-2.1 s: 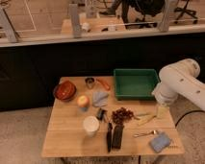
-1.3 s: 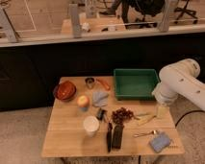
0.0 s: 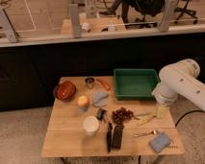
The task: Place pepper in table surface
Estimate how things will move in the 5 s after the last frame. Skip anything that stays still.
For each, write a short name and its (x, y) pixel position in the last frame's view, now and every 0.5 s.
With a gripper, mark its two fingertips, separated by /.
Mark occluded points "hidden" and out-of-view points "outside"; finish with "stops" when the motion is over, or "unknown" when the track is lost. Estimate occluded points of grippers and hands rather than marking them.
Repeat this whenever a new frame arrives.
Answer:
robot's right gripper: (161, 117)/(155, 94) (161, 117)/(155, 94) (160, 116)/(154, 93) (138, 110)/(132, 89) (129, 107)/(123, 87) (128, 107)/(122, 87) (123, 96)/(118, 77) (115, 85)/(112, 68) (115, 83)/(112, 67) (113, 85)/(110, 69) (110, 89)/(108, 74)

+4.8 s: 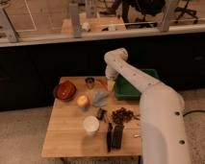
red chili pepper: (104, 84) (104, 84) (104, 84) (104, 84) (104, 84) (103, 84) (102, 86) (102, 86) (103, 83) (104, 78) (104, 77)
robot's right gripper: (111, 89)/(108, 74) (109, 88)/(108, 73) (108, 88)/(107, 73) (107, 89)/(106, 75) (107, 90)/(106, 76) (107, 90)/(106, 79) (107, 86)/(106, 83) (107, 83)/(107, 81) (108, 81)/(108, 78) (109, 75)/(109, 73) (109, 75)/(110, 72)

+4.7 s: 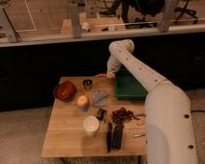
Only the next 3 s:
red chili pepper: (104, 76) (105, 79) (105, 81) (105, 83) stops
robot's right gripper: (110, 75)/(110, 72) (108, 75)/(109, 72) (105, 78)/(106, 76) (107, 81)/(107, 79) (107, 84)/(109, 79) (106, 86)/(108, 76) (106, 86)/(109, 76)

